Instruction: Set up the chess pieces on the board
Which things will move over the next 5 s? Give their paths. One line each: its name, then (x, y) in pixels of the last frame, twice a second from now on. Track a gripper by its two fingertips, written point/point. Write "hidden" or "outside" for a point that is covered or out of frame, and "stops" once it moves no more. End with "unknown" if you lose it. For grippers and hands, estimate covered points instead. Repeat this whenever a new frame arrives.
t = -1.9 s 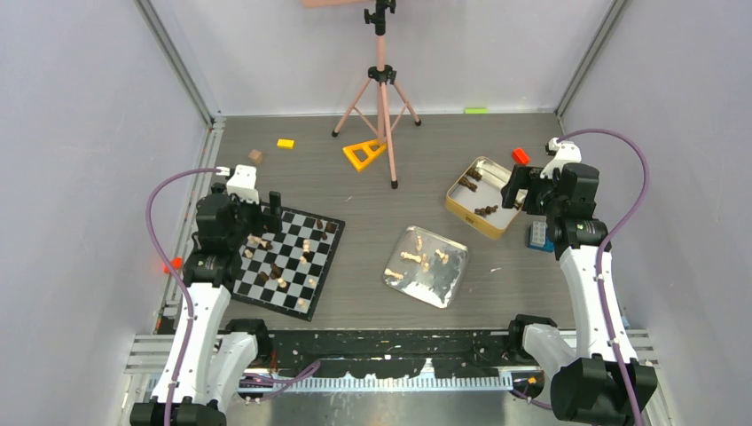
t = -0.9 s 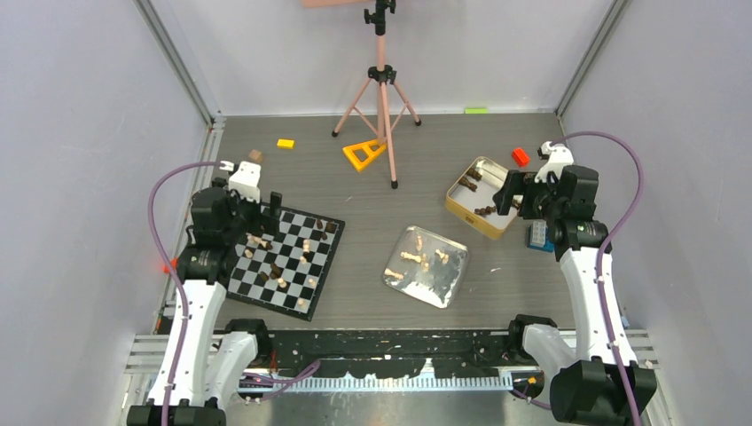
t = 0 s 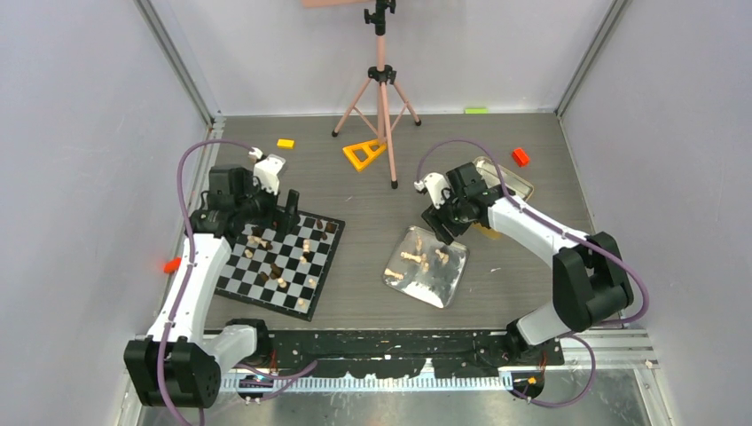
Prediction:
silver tray of light pieces: (425, 266) (425, 266) (433, 262) (436, 263) (439, 263) (453, 265) (465, 266) stops
robot's left gripper: (269, 204)/(299, 218) (269, 206)/(299, 219) (269, 206)/(299, 220) (271, 210)/(301, 223) (272, 208)/(302, 221) (275, 210)/(304, 223) (273, 208)/(302, 222) (274, 201)/(303, 215) (276, 202)/(305, 215) (270, 200)/(300, 213) (250, 212)/(281, 223)
robot's right gripper: (440, 238)/(453, 222) (464, 261)/(473, 249) (476, 260)/(486, 249) (481, 260)/(493, 249) (469, 280)/(476, 269) (480, 288)/(485, 278) (497, 268)/(502, 258) (455, 213)/(473, 201) (445, 214)/(453, 208) (452, 221)/(452, 221) (470, 226)/(473, 215)

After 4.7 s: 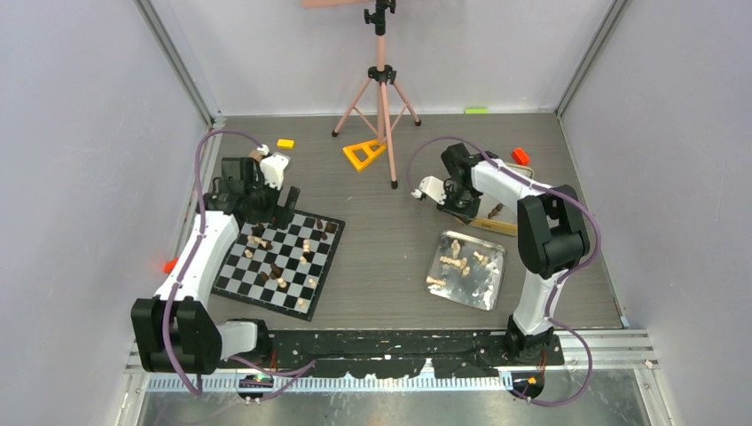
black and white chessboard: (281, 258) (281, 258) (282, 258) (292, 258) (305, 258) (330, 259) (338, 260) (339, 259) (359, 250) (375, 244) (372, 247)
dark brown chess piece: (275, 269) (275, 269) (277, 269) (287, 269) (300, 268) (323, 268) (330, 269) (333, 268) (359, 259) (381, 252) (376, 255)
light wooden chess piece: (260, 241) (260, 241) (262, 241) (273, 238) (290, 236) (316, 234) (324, 234) (326, 234) (341, 232) (352, 232) (347, 235)
robot's left gripper: (261, 204)/(291, 218) (226, 218)/(260, 222) (212, 245)/(242, 236) (230, 250)/(255, 238) (263, 238)/(287, 230) (294, 228)/(317, 223) (298, 229)/(320, 224) (297, 230)/(319, 227) (310, 235)/(331, 234) (323, 250)/(342, 250) (317, 252)/(338, 255)
robot's right gripper: (467, 222)/(468, 220) (464, 227)/(470, 212) (458, 224)/(468, 208) (455, 227)/(465, 212) (454, 227)/(465, 212) (445, 224)/(456, 210) (414, 248)/(421, 232) (411, 254)/(416, 240) (422, 228)/(430, 218) (425, 217)/(433, 208) (424, 243)/(432, 233)

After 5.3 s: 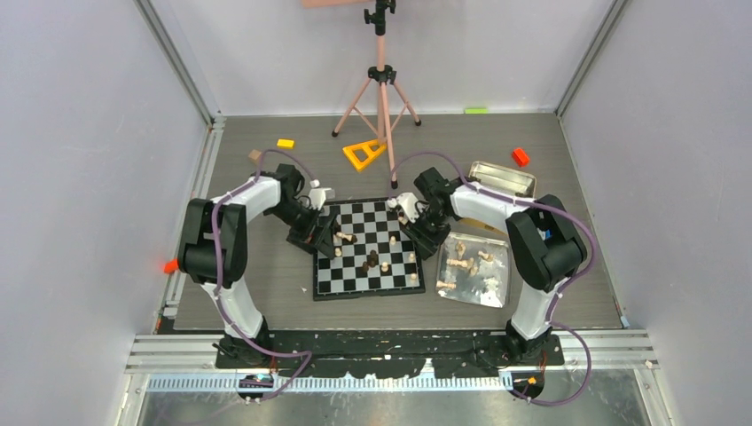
dark brown chess piece: (372, 257) (372, 258) (371, 259) (371, 259) (371, 259) (371, 259) (372, 246) (371, 220) (365, 209) (358, 206) (357, 206)
robot's left gripper: (314, 252)/(335, 257) (311, 248)/(332, 254) (300, 222)/(324, 233) (345, 223)/(360, 245) (370, 241)/(377, 256) (371, 250)/(375, 259) (374, 242)/(376, 246) (372, 213)/(375, 216) (363, 203)/(366, 206) (356, 203)/(359, 205) (357, 200)/(360, 203)
robot's right gripper: (423, 258)/(430, 248) (419, 250)/(426, 240) (398, 199)/(408, 190) (405, 211)/(414, 203) (432, 207)/(443, 201) (433, 209)/(443, 203) (434, 210)/(444, 205) (439, 209)/(449, 204) stops

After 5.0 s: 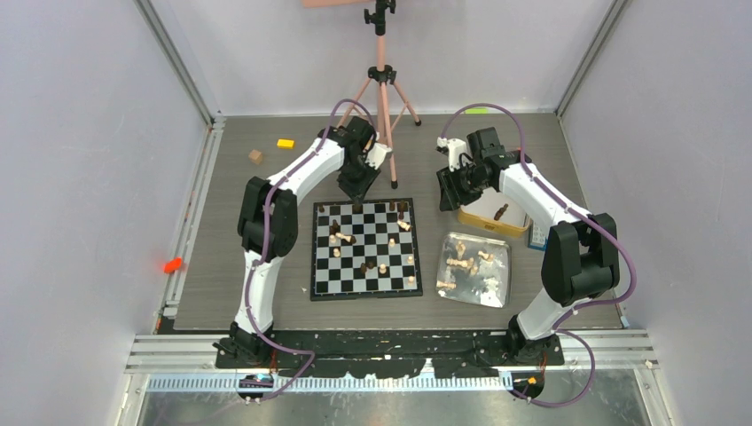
robot's left gripper: (356, 200)/(361, 203) (345, 195)/(363, 209) (346, 213)/(359, 227) (353, 230)/(362, 241) (353, 235)/(358, 241) (351, 228)/(353, 230) (348, 215)/(350, 217) (345, 214)/(354, 221) (342, 216)/(352, 225) (342, 220)/(349, 226) (341, 226)/(347, 232)

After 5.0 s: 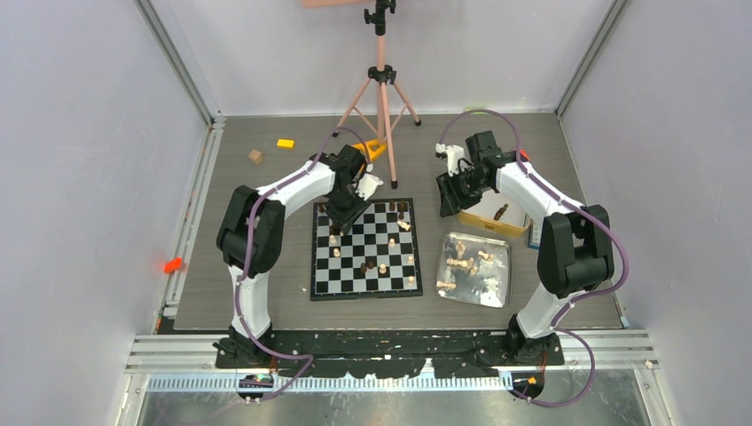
light wooden chess piece: (340, 229) (340, 229) hidden hidden hidden hidden hidden (385, 186) (387, 180) stops
robot's left gripper: (341, 227)/(347, 232) (343, 234)/(345, 236) (350, 238)/(353, 241) (377, 228)/(379, 231) (380, 227)/(382, 230) (379, 223)/(381, 226) (375, 214)/(384, 229) (369, 187)/(382, 203) (376, 177)/(387, 188) (383, 172)/(388, 179) (385, 176)/(388, 179)
robot's right gripper: (443, 215)/(453, 210) (442, 216)/(452, 211) (430, 217)/(439, 213) (400, 205)/(406, 205) (383, 215)/(388, 217) (382, 218)/(385, 220) (384, 213)/(386, 214) (390, 187)/(391, 189) (393, 173)/(393, 175) stops

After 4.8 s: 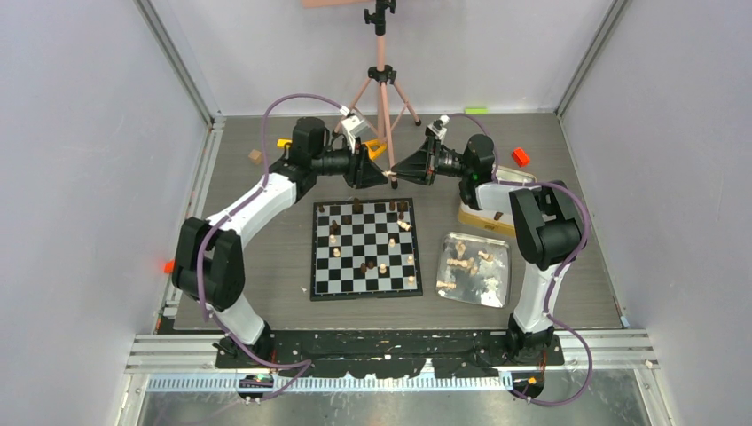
light wooden chess piece: (389, 174) (389, 174) (386, 179) (376, 223) (381, 266) (384, 283) stops
robot's left gripper: (384, 174)/(388, 179) (386, 177)/(387, 180) (384, 180)/(385, 181) (365, 218)/(365, 219) (376, 264)/(376, 266) (378, 281)/(378, 282) (381, 273)/(381, 275) (381, 277)/(381, 278) (380, 277)/(380, 279) (383, 275)/(380, 285) (379, 254)/(378, 271)
robot's right gripper: (392, 170)/(392, 173) (392, 171)/(391, 174) (392, 170)/(392, 176) (427, 159)/(428, 168) (462, 165)/(468, 171) (469, 172)/(476, 177) stops

